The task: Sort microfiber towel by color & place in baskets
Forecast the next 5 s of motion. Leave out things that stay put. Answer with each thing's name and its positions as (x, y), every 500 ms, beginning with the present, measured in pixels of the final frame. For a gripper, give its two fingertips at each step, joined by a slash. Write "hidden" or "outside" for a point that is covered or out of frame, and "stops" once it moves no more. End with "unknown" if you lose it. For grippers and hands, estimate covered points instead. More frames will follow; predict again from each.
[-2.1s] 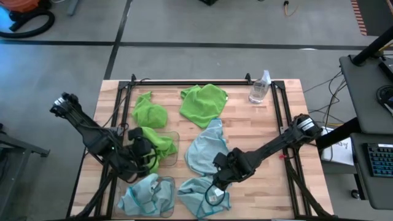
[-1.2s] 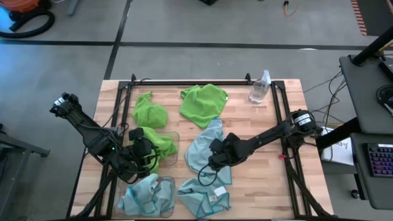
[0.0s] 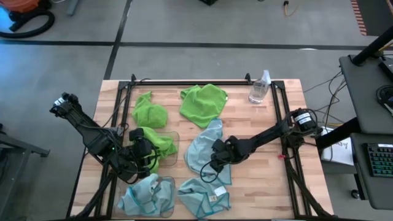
light blue microfiber towel: (208, 152) (201, 155) (194, 156) (187, 154) (182, 155) (181, 155) (182, 155) (182, 157) (179, 159) (172, 165) (162, 174)
robot's left gripper: (159, 148)/(160, 154) (159, 148)/(160, 154) (159, 149)/(160, 154) (166, 154)/(166, 160) (172, 149)/(172, 156) (173, 148)/(173, 154) (174, 144)/(175, 151) (174, 153)/(174, 153) (174, 154)/(174, 154) (166, 171)/(166, 171) (143, 178)/(143, 178)
robot's right gripper: (217, 155)/(220, 152) (211, 154)/(212, 154) (190, 153)/(190, 153) (182, 149)/(182, 149) (177, 149)/(177, 149) (173, 148)/(174, 148) (173, 152)/(173, 152) (173, 152)/(173, 152) (175, 159)/(176, 157) (191, 159)/(192, 152) (197, 159)/(198, 153)

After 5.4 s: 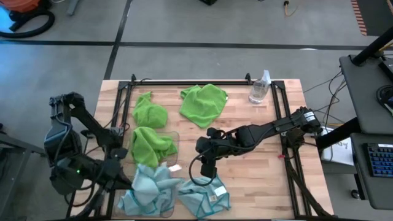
light blue microfiber towel: (153, 181) (150, 189) (149, 193) stops
robot's left gripper: (135, 188)/(135, 188) (134, 191)/(134, 191) (131, 205)/(131, 205) (135, 215)/(135, 215) (138, 213)/(138, 213) (141, 210)/(140, 211) (144, 193)/(143, 195) (143, 192)/(142, 197) (141, 187)/(138, 196) (144, 164)/(142, 173) (145, 140)/(145, 149)
robot's right gripper: (197, 159)/(198, 153) (198, 159)/(199, 153) (199, 161)/(200, 156) (199, 161)/(199, 156) (199, 161)/(200, 156) (199, 161)/(200, 156) (199, 159)/(200, 154) (199, 159)/(200, 154) (199, 159)/(200, 153) (203, 151)/(205, 146) (206, 136)/(208, 132)

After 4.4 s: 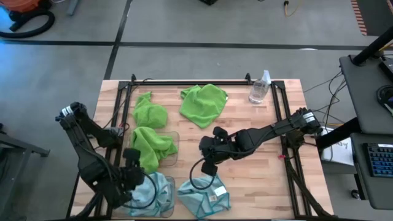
robot's left gripper: (144, 169)/(142, 179) (145, 145)/(145, 154) (140, 106)/(146, 113) (134, 96)/(140, 102) (146, 104)/(150, 110) (147, 110)/(150, 116) (150, 107)/(153, 113) (152, 110)/(155, 116) (152, 115)/(154, 120) (155, 118)/(155, 118) (154, 108)/(154, 108)
robot's right gripper: (202, 154)/(204, 149) (206, 139)/(208, 135) (205, 128)/(208, 123) (205, 127)/(208, 123) (206, 128)/(208, 123) (208, 128)/(209, 124) (213, 128)/(214, 124) stops

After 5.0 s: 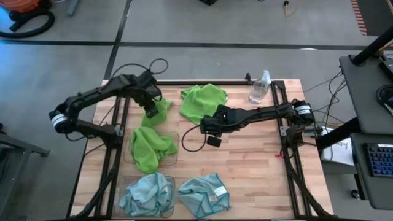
green microfiber towel: (155, 111) (153, 112) (143, 117) (135, 124) (140, 136) (143, 141) (145, 143) stops
robot's left gripper: (154, 108)/(154, 108) (152, 96)/(152, 96) (140, 100)/(140, 100) (121, 120)/(121, 120) (127, 130)/(127, 130) (134, 142)/(134, 142) (137, 138)/(136, 140) (139, 133)/(136, 137) (147, 113)/(147, 118) (161, 103)/(162, 108) (172, 96)/(173, 100)

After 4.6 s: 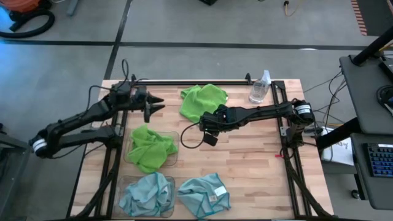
robot's left gripper: (164, 101)/(165, 106) (171, 92)/(173, 96) (177, 88)/(181, 92) (187, 94)/(190, 98) (186, 93)/(189, 97) (190, 93)/(193, 98) (191, 94)/(193, 99) (192, 95)/(195, 99) (193, 94)/(196, 98) (203, 95)/(205, 100) (194, 97)/(196, 101)
robot's right gripper: (210, 127)/(212, 123) (210, 127)/(212, 123) (211, 127)/(212, 123) (213, 127)/(214, 123) (215, 128)/(217, 124) (217, 129)/(219, 125) (217, 129)/(218, 124) stops

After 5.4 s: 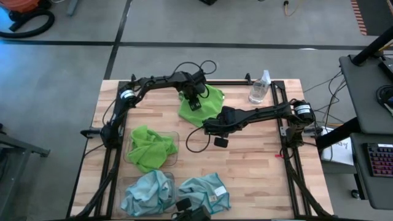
green microfiber towel: (200, 106) (200, 106) (200, 107) (200, 107) (200, 107) (200, 107) (200, 107) (198, 107) (196, 107) (189, 94) (178, 102)
robot's left gripper: (193, 98)/(195, 103) (193, 101)/(193, 101) (195, 99)/(195, 99) (201, 91)/(202, 93) (200, 87)/(202, 93) (197, 90)/(200, 96) (196, 92)/(199, 97) (195, 96)/(195, 96) (194, 92)/(195, 92) (190, 78)/(190, 78) (177, 85)/(177, 85)

